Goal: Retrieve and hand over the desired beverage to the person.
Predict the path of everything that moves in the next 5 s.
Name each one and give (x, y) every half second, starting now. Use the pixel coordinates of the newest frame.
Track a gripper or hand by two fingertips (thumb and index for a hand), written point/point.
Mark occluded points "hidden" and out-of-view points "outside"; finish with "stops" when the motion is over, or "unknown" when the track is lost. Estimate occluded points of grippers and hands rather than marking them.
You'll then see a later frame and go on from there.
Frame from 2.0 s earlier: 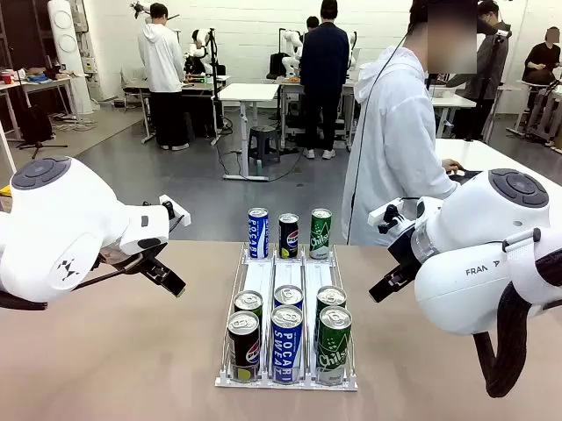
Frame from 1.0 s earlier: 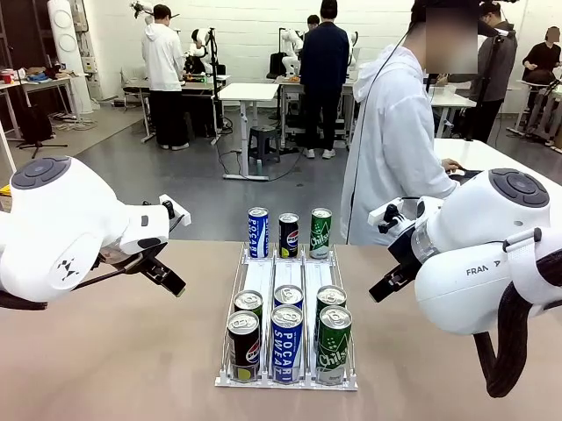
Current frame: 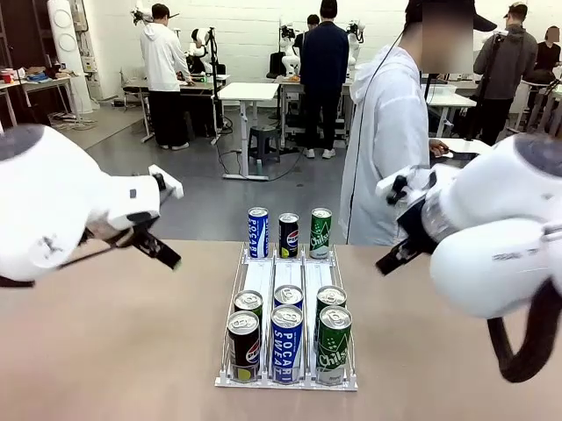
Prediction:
black serving tray: (461, 164) (461, 166) (460, 167) (457, 169) (448, 170) (408, 169) (356, 168) (314, 168) (303, 168) (286, 175) (283, 177)
hand on the left: outside outside outside (456, 178)/(460, 186) (424, 174)/(429, 182) (361, 167)/(364, 175) (298, 158)/(294, 166) (258, 151)/(251, 163) (249, 146)/(241, 160) (220, 153)/(219, 169) (212, 158)/(212, 175)
hand on the right: (440, 151)/(448, 150) (441, 150)/(450, 148) (443, 149)/(453, 145) (448, 150)/(458, 146) (454, 156)/(464, 154) (436, 154)/(436, 163) (401, 159)/(407, 169) (378, 168)/(380, 178) (378, 168)/(375, 183) (362, 165)/(357, 182) (354, 163)/(352, 181)
robot's left gripper: (175, 262)/(145, 243) (117, 193)/(82, 168) (117, 197)/(82, 172) (49, 170)/(36, 158) outside/(2, 139) outside outside stops
robot's right gripper: (413, 246)/(381, 266) (478, 151)/(436, 173) (477, 150)/(436, 170) (534, 180)/(526, 169) outside outside outside outside stops

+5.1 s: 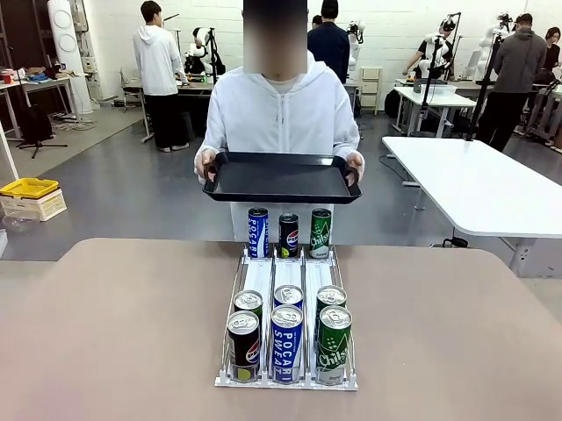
small black Pepsi can: (289, 236) (289, 236) (289, 236) (289, 236) (289, 236) (289, 236) (290, 215) (293, 179) (295, 164) (292, 196) (289, 229)
hand on the left: (211, 159)/(211, 176) (208, 162)/(209, 179) (213, 163)/(213, 178) (222, 163)/(220, 175) (226, 160)/(223, 172) stops
hand on the right: (353, 163)/(350, 181) (351, 164)/(349, 182) (351, 164)/(351, 181) (351, 164)/(354, 179) (327, 165)/(337, 171) (283, 211)/(297, 224) (285, 193)/(295, 210) (289, 155)/(298, 172) (293, 137)/(300, 153) (288, 171)/(296, 187) (284, 206)/(294, 222)

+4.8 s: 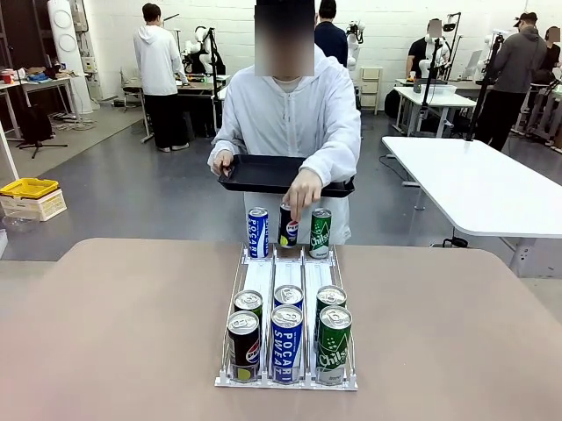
hand on the right: (284, 202)/(294, 218) (284, 212)/(293, 229) (325, 185)/(335, 201) (344, 170)/(351, 183) (345, 168)/(350, 179) (347, 165)/(353, 177) (350, 162)/(355, 175) (352, 159)/(358, 173) (352, 157)/(358, 171) (351, 154)/(356, 169) (350, 152)/(354, 168)
robot's left gripper: outside outside outside outside (86, 214)/(66, 190) (89, 216)/(68, 192) (96, 220)/(71, 197) (93, 217)/(68, 195) (88, 215)/(68, 192) (111, 229)/(79, 210) (111, 229)/(79, 210)

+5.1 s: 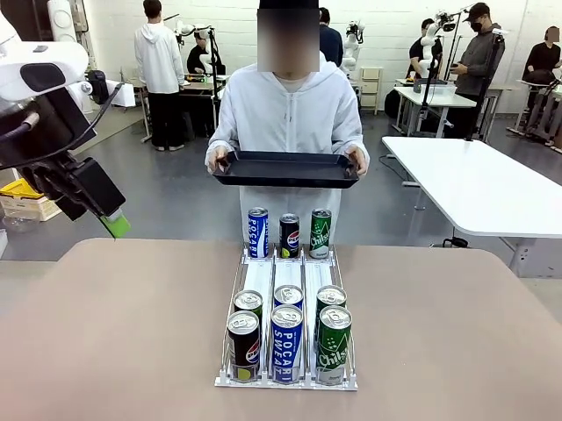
robot's left gripper: (111, 229)/(79, 210) (120, 232)/(82, 216) (112, 229)/(79, 212) (113, 231)/(80, 213) (201, 278)/(138, 277) (244, 315)/(181, 317) (257, 309)/(199, 307) (258, 314)/(198, 312) (265, 315)/(209, 312) (267, 315)/(215, 311) (277, 312)/(227, 309)

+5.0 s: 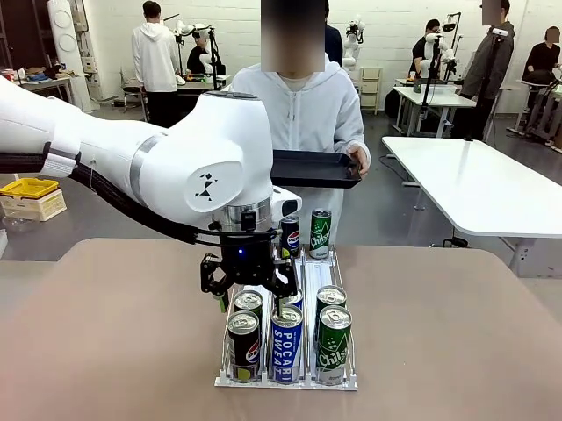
robot's left gripper: (277, 312)/(227, 309) (272, 302)/(222, 300) (262, 303)/(212, 302) (261, 316)/(211, 314) (259, 318)/(209, 316) (259, 324)/(209, 320) (262, 330)/(212, 325) (261, 334)/(211, 329) (261, 334)/(211, 329) (261, 331)/(210, 327) (253, 333)/(220, 330)

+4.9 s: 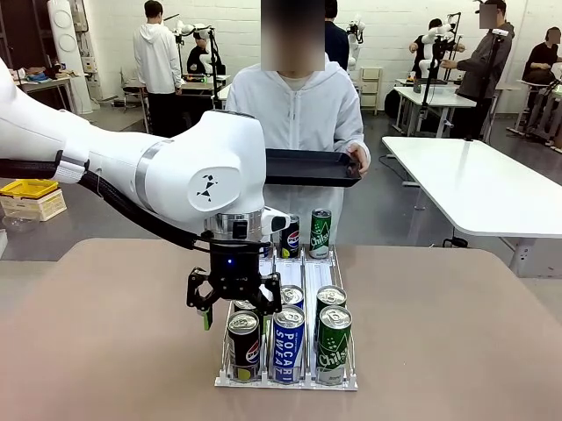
black serving tray: (289, 168) (289, 168) (289, 167) (291, 165) (292, 165) (294, 167) (287, 172) (281, 185) (279, 200) (278, 211) (280, 213)
black Pepsi can: (244, 346) (242, 346) (231, 323) (203, 268) (219, 220) (298, 181) (315, 183) (317, 177) (317, 178) (317, 179) (298, 186)
black Pepsi can: (249, 323) (249, 323) (248, 327) (246, 339) (245, 346) stops
hand on the left: outside outside outside outside outside (233, 154)/(229, 168) (220, 155)/(218, 170) (210, 164)/(205, 181) (203, 177)/(198, 194) (197, 189)/(192, 204) (198, 191)/(195, 207)
hand on the right: (351, 150)/(356, 166) (351, 150)/(356, 166) (352, 150)/(356, 166) (354, 149)/(357, 165) (357, 150)/(358, 166) (360, 154)/(361, 170) (360, 155)/(359, 175) (363, 165)/(363, 186) (359, 173)/(365, 196) (357, 180)/(366, 204) (357, 182)/(367, 207)
robot's left gripper: (257, 332)/(216, 328) (244, 334)/(233, 333) (245, 334)/(233, 333) (219, 278)/(182, 275) (255, 184)/(216, 183) (324, 163)/(290, 160) (331, 170)/(299, 167) (332, 164)/(300, 161) (332, 165)/(300, 163) (332, 165)/(300, 163) (311, 175)/(282, 171)

